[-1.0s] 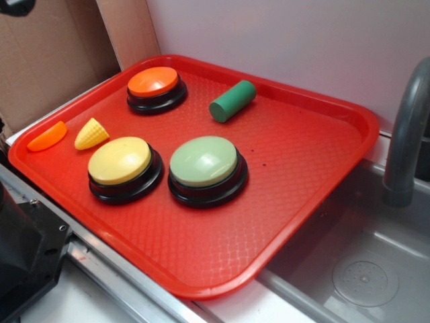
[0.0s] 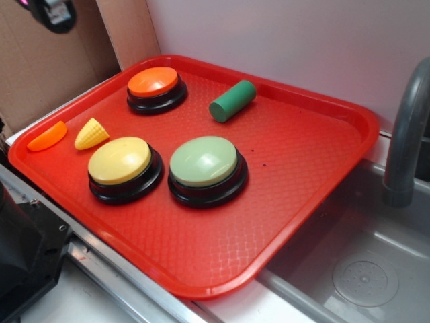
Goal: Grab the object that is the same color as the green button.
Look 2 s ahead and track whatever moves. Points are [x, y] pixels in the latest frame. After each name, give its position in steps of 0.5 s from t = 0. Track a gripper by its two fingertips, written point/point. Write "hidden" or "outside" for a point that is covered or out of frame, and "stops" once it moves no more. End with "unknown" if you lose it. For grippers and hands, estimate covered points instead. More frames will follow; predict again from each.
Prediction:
robot's right gripper: [49, 15]/[72, 31] [127, 37]/[151, 53] [180, 76]/[211, 90] [220, 105]/[249, 121] [226, 106]/[246, 120]

